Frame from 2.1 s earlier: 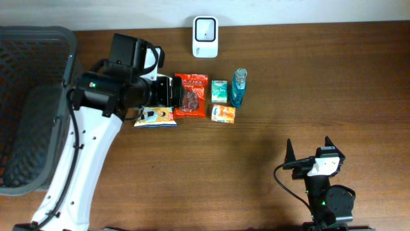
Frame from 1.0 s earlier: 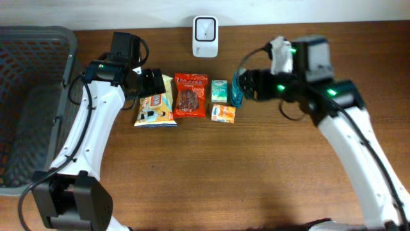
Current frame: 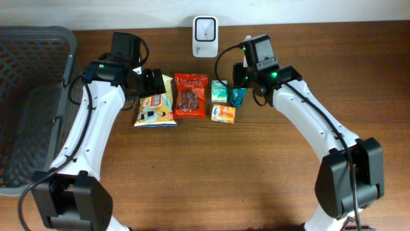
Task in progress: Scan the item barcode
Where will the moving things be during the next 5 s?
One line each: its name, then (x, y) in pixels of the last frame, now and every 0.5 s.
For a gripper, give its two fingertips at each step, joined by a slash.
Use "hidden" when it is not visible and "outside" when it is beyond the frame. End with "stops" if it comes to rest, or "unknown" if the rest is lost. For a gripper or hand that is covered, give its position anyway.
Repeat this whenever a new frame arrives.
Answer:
blue mouthwash bottle: (239, 89) (262, 111) (277, 126) (277, 128) (277, 128) (271, 98) (227, 43) (215, 30) (213, 30) (226, 39) (272, 44)
robot's right gripper: (238, 73)/(248, 72) (279, 72)/(290, 74) (288, 104)/(306, 107) (268, 120)/(289, 134) (271, 123)/(286, 136) (264, 106)/(278, 111) (214, 33)/(229, 33) (207, 29)/(220, 29) (207, 25)/(216, 33) (214, 28)/(221, 39) (206, 22)/(220, 23)

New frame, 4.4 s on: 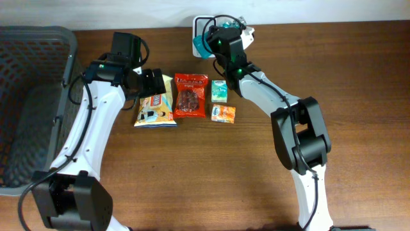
blue mouthwash bottle: (217, 39) (263, 43) (309, 47) (364, 77) (404, 121) (402, 125) hidden (402, 125) stops
small orange packet: (223, 114) (223, 114) (223, 114) (223, 114) (223, 114) (223, 114) (223, 114) (223, 114) (222, 115) (219, 101) (215, 64)
robot's right gripper: (214, 31)/(221, 42) (207, 16)/(221, 17) (221, 26)/(234, 28) (389, 72)/(400, 84) outside (403, 76)/outside (236, 78)/(261, 78) (220, 117)/(236, 105) (224, 115)/(232, 109) (221, 100)/(221, 100) (226, 55)/(226, 55)

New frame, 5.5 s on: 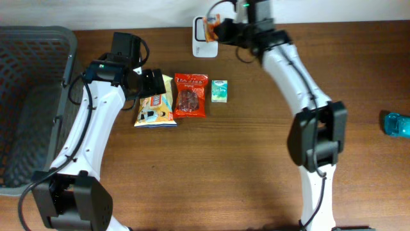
small orange packet: (211, 28) hidden hidden (400, 111) hidden (408, 101) stops
small green tissue pack: (219, 91) (219, 91) (219, 91) (219, 91) (219, 91) (219, 91) (213, 81) (217, 60) (218, 43) hidden hidden
robot's right gripper: (217, 30)/(217, 30) (216, 33)/(217, 33) (325, 39)/(325, 40) (404, 101)/outside (296, 50)/(318, 62) (217, 86)/(231, 89) (215, 93)/(223, 95) (230, 51)/(230, 51) (225, 51)/(225, 51) (215, 21)/(216, 20) (255, 32)/(256, 32)

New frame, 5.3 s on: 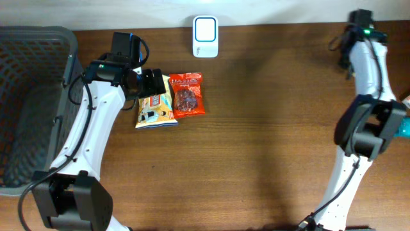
red candy bag: (187, 95) (187, 95) (187, 95) (187, 95) (187, 95) (187, 95) (189, 96) (188, 93) (168, 79) (194, 99) (185, 91)
robot's left gripper: (127, 94)/(158, 86) (127, 94)/(158, 86) (127, 94)/(158, 86) (137, 95)/(167, 86) (175, 97)/(201, 93) (188, 102)/(213, 100) (169, 93)/(195, 94) (189, 98)/(192, 98) (164, 82)/(167, 82) (196, 102)/(198, 104) (177, 87)/(179, 88)
robot's right gripper: (364, 70)/(365, 70) (397, 94)/outside (258, 63)/(281, 70) (315, 72)/(342, 89) (346, 80)/(371, 102) stops

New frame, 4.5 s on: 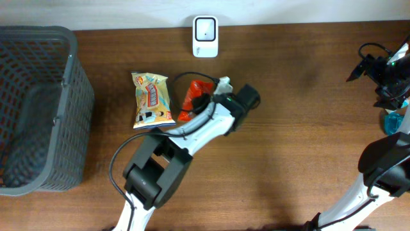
red candy bag: (195, 100) (185, 90) (177, 94) (193, 106) (208, 118) (220, 129) (219, 130) (217, 120) (215, 114) (212, 107) (211, 104)
robot's left gripper: (194, 100)/(196, 102) (184, 89)/(186, 91) (176, 93)/(178, 94) (223, 117)/(231, 123) (215, 102)/(217, 102) (215, 124)/(215, 124) (218, 143)/(219, 143) (198, 119)/(198, 119) (217, 105)/(218, 105) (200, 92)/(202, 92) (191, 102)/(192, 102)

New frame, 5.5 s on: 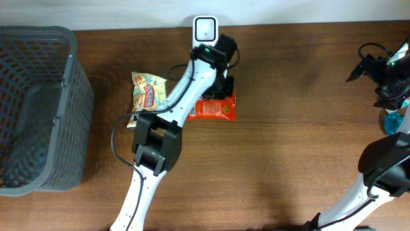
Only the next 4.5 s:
red candy bag: (211, 104) (209, 104) (209, 104) (210, 104) (211, 104) (211, 103) hidden (178, 81) (225, 112) (238, 126)
robot's left gripper: (219, 98)/(222, 98) (186, 67)/(218, 64) (157, 75)/(188, 72) (184, 107)/(209, 107) (185, 108)/(209, 105) (191, 105)/(195, 104) (142, 59)/(146, 60) (175, 80)/(178, 81) (222, 114)/(229, 119) (238, 111)/(259, 126)

